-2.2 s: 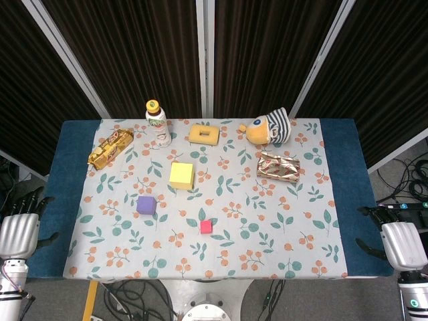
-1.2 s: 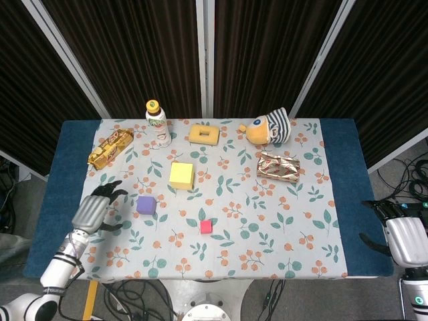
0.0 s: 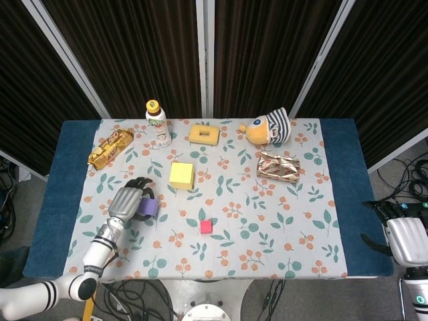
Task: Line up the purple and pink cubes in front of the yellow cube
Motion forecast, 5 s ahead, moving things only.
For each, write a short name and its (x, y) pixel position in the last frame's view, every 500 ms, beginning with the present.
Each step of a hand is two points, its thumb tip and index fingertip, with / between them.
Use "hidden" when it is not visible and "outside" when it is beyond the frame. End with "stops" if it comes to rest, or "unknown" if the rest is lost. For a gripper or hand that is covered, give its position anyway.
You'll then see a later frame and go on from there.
purple cube: (148, 207) (172, 214) (177, 210) (176, 205) (177, 205) (180, 205) (180, 205) (180, 205) (180, 205) hidden (180, 204)
left robot hand: (150, 217)/(153, 197) (171, 225)/(179, 205) (176, 220)/(184, 201) (177, 215)/(181, 194) (179, 215)/(183, 186) (182, 215)/(192, 184) (179, 213)/(190, 176) (176, 213)/(188, 175) (182, 217)/(201, 183) (183, 215)/(204, 183) (179, 213)/(200, 181)
right robot hand: (361, 235)/(362, 203) (364, 238)/(365, 206) (367, 240)/(368, 208) (367, 241)/(369, 209) (368, 242)/(370, 209) (370, 244)/(372, 210) (370, 244)/(372, 211) (370, 245)/(373, 212) (371, 246)/(375, 212) (374, 246)/(379, 213) (374, 246)/(379, 213)

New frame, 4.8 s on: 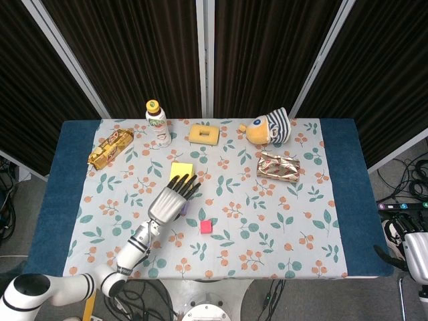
purple cube: (180, 205) (181, 203) (181, 201) (181, 198) (180, 193) stops
pink cube: (206, 227) (206, 227) (206, 227) (206, 227) (206, 227) (206, 227) (206, 227) (206, 227) (206, 227) (205, 227) (189, 217)
left robot hand: (180, 215)/(201, 184) (178, 211)/(198, 177) (182, 210)/(200, 176) (184, 207)/(201, 173) (184, 202)/(200, 168) (183, 207)/(200, 173) (185, 233)/(207, 212) (203, 234)/(223, 222) (203, 233)/(219, 221) (201, 233)/(217, 221) (183, 223)/(194, 207)

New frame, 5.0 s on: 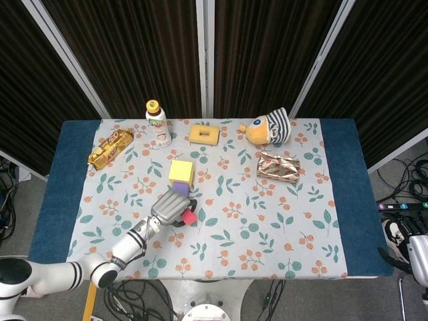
pink cube: (189, 217) (178, 212) (177, 210) (179, 211) hidden hidden hidden hidden hidden hidden hidden
left robot hand: (183, 223)/(194, 207) (172, 219)/(180, 202) (171, 217)/(179, 200) (176, 218)/(196, 191) (188, 224)/(213, 195) (192, 218)/(216, 190) (191, 213)/(215, 182) (190, 211)/(213, 180) (189, 214)/(212, 184) (189, 211)/(211, 181) (187, 216)/(212, 185)
right robot hand: (378, 247)/(382, 213) (378, 249)/(383, 215) (379, 249)/(383, 215) (377, 250)/(382, 216) (377, 250)/(382, 216) (382, 252)/(386, 218) (383, 252)/(389, 219) stops

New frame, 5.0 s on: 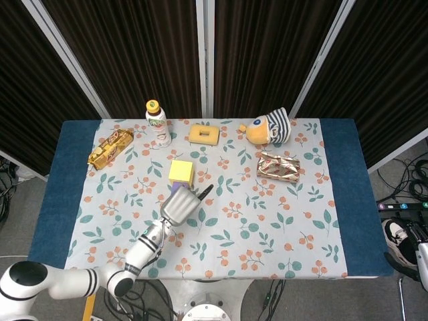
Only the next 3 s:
left robot hand: (187, 216)/(213, 185) (180, 218)/(205, 188) (180, 219)/(205, 189) (183, 215)/(206, 184) (182, 213)/(204, 181) (181, 211)/(205, 179) (165, 206)/(180, 170)

